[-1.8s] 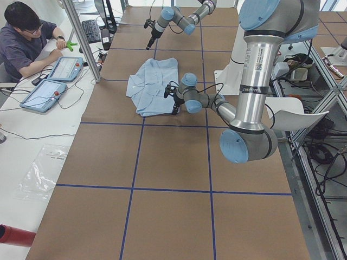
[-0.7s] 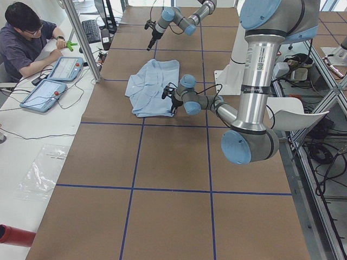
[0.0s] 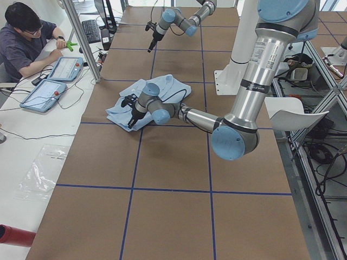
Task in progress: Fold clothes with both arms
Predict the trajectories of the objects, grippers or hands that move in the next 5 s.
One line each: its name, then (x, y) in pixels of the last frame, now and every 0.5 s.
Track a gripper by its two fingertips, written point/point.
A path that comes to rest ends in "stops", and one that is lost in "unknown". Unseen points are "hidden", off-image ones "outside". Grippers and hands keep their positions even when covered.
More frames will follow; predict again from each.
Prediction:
light blue shirt: (147, 100) (144, 103) (140, 105) (138, 106) (138, 106) (138, 106) (139, 105) (144, 98) (148, 92) (152, 86) (154, 85)
robot's left gripper: (129, 128)/(129, 128) (106, 123)/(107, 123) (101, 124)/(106, 120) (103, 125)/(112, 117) (104, 125)/(113, 117) (104, 124)/(113, 117) (104, 125)/(113, 117) (104, 124)/(113, 117) (105, 124)/(114, 117) stops
robot's right gripper: (149, 53)/(152, 47) (149, 53)/(153, 48) (146, 58)/(150, 53) (137, 71)/(145, 67) (137, 79)/(145, 76) (139, 82)/(146, 79) (141, 84)/(147, 81) (143, 83)/(144, 83) (150, 74)/(151, 74) (162, 64)/(162, 64) (161, 59)/(164, 57)

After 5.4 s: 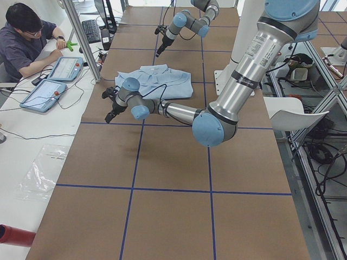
robot's left gripper: (108, 122)/(117, 114) (109, 123)/(118, 115) (109, 123)/(118, 115) (109, 123)/(118, 115) (109, 123)/(118, 115) (109, 123)/(118, 115) (109, 122)/(119, 114) (110, 122)/(120, 114) (111, 123)/(120, 115) (121, 113)/(129, 104) (152, 100)/(157, 88)
robot's right gripper: (157, 58)/(161, 52) (148, 73)/(152, 65) (150, 82)/(153, 72) (152, 86)/(154, 76) (153, 87)/(155, 77) (154, 85)/(154, 74) (151, 75)/(150, 64) (154, 62)/(153, 51) (155, 54)/(153, 43) (158, 51)/(158, 42) (163, 50)/(165, 46)

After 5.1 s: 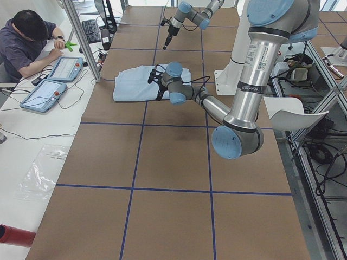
robot's left gripper: (157, 99)/(162, 87) (178, 98)/(179, 88) (181, 97)/(182, 90) (184, 98)/(185, 91) (187, 97)/(188, 90) (188, 97)/(189, 91) (189, 96)/(189, 93) (190, 94)/(190, 93) stops
robot's right gripper: (164, 50)/(166, 46) (165, 50)/(167, 47) (165, 51)/(167, 47) (165, 51)/(167, 47) (165, 51)/(167, 48) (165, 51)/(167, 48) (166, 52)/(168, 48) (168, 55)/(172, 53) (176, 64)/(182, 62) (183, 69)/(189, 66) (184, 75)/(191, 71)

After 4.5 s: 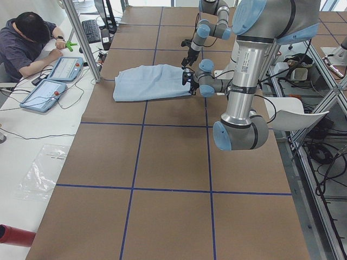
light blue shirt: (153, 83) (153, 83) (153, 83) (153, 83) (153, 83) (153, 82) (157, 82) (164, 82) (171, 81) (169, 82) (165, 85)
robot's left gripper: (190, 92)/(190, 92) (190, 92)/(190, 92) (190, 91)/(190, 91) (190, 91)/(190, 91) (190, 91)/(190, 90) (190, 89)/(190, 89) (195, 77)/(195, 76) (203, 65)/(203, 65) (193, 66)/(193, 66) (169, 72)/(169, 72) (150, 83)/(150, 83)
robot's right gripper: (183, 70)/(190, 67) (184, 75)/(191, 71) (184, 77)/(191, 73) (184, 78)/(190, 75) (186, 77)/(187, 77) (186, 76)/(186, 76) (190, 63)/(190, 63) (195, 49)/(196, 49) (185, 53)/(185, 53) (167, 59)/(167, 59) (152, 69)/(152, 69)

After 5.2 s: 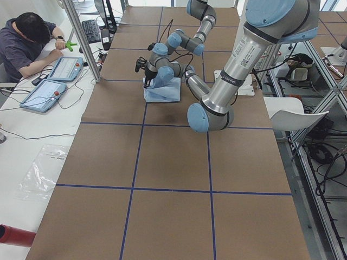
robot's left gripper: (145, 88)/(145, 88) (143, 93)/(143, 92) (142, 94)/(144, 89) (143, 97)/(147, 88) (151, 97)/(155, 88) (158, 98)/(162, 89) (160, 97)/(162, 93) (162, 95)/(162, 95) (164, 96)/(164, 96) (168, 95)/(168, 95) (169, 97)/(171, 92)
robot's right gripper: (149, 73)/(150, 73) (148, 76)/(149, 76) (145, 75)/(148, 73) (146, 69)/(151, 64) (150, 65)/(154, 60) (150, 65)/(154, 60) (150, 65)/(154, 60) (150, 65)/(154, 60) (150, 65)/(154, 60) (150, 65)/(154, 60) (152, 66)/(156, 61)

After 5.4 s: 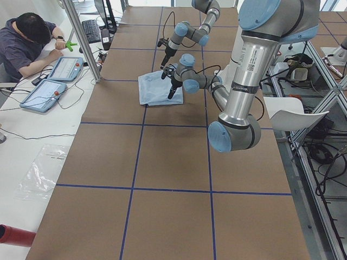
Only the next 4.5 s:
robot's left gripper: (169, 98)/(173, 89) (169, 98)/(174, 89) (169, 98)/(174, 89) (169, 98)/(174, 88) (169, 96)/(174, 86) (158, 96)/(165, 87) (139, 119)/(150, 110) (138, 166)/(147, 152) (154, 176)/(159, 158) (164, 188)/(168, 169)
robot's right gripper: (162, 69)/(165, 64) (175, 72)/(178, 67) (178, 74)/(180, 68) (174, 70)/(176, 64) (165, 54)/(167, 47) (157, 30)/(157, 24) (163, 9)/(161, 3) (176, 4)/outside (178, 5)/(177, 0) (178, 5)/(177, 0)

